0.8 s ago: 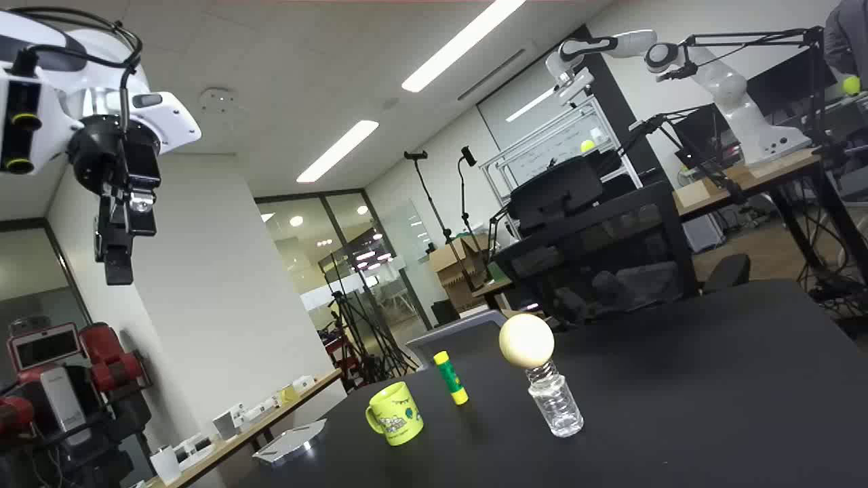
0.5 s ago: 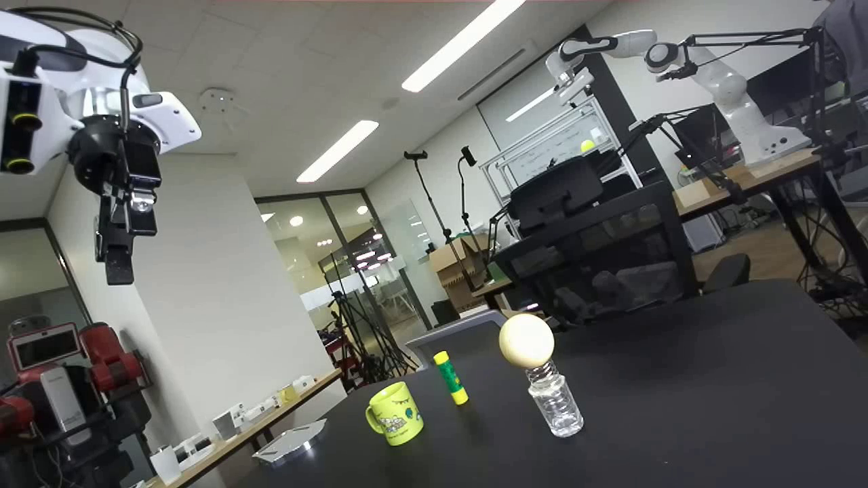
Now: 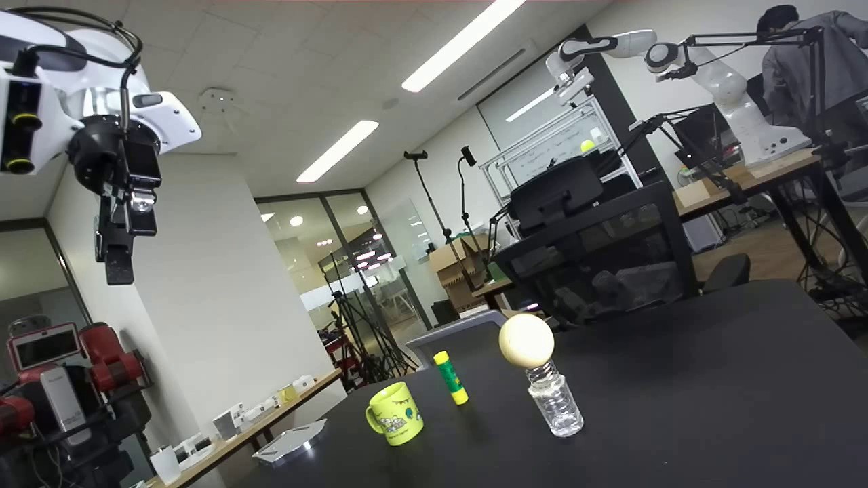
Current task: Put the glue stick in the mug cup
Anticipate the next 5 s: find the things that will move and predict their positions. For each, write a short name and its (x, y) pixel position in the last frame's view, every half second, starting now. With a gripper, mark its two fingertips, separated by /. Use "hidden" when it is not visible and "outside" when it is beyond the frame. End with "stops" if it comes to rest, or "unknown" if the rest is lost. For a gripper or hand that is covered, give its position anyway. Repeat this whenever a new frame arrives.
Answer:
gripper: (144, 233)/(123, 280) (152, 236)/(128, 280) (224, 255)/(187, 281) (238, 268)/(199, 289) (239, 268)/(199, 289) (311, 273)/(267, 293) (391, 278)/(348, 298) (418, 275)/(379, 295) (422, 273)/(384, 293) (426, 277)/(388, 297) (447, 303)/(411, 321)

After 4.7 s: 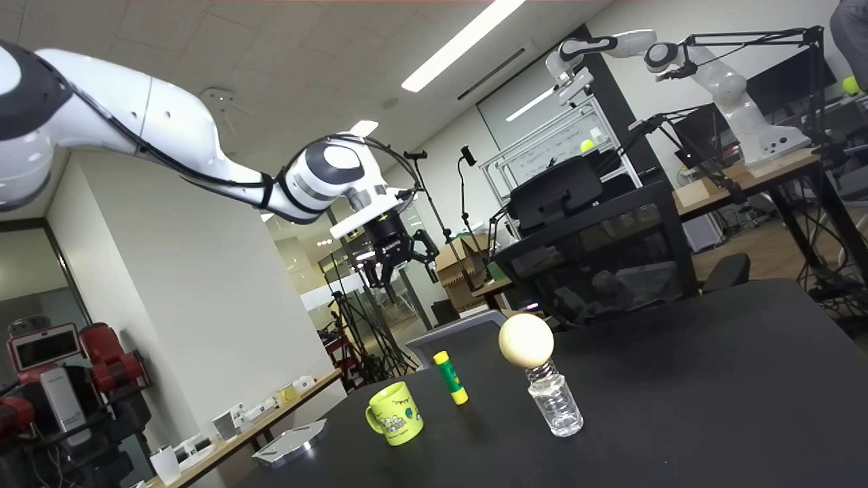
green and yellow glue stick: (450, 378) (450, 378) (450, 378) (450, 378) (450, 378) (449, 378) (446, 377) (431, 325) (399, 315) (373, 342) (374, 367)
gripper: (434, 283)/(398, 303) (448, 312)/(412, 329) (456, 322)/(422, 339) (453, 335)/(419, 352) (457, 350)/(422, 366) (456, 360)/(433, 371) (449, 363)/(436, 369) (433, 312)/(421, 318) (403, 298)/(391, 305) (374, 327)/(361, 333) (376, 351)/(363, 358)

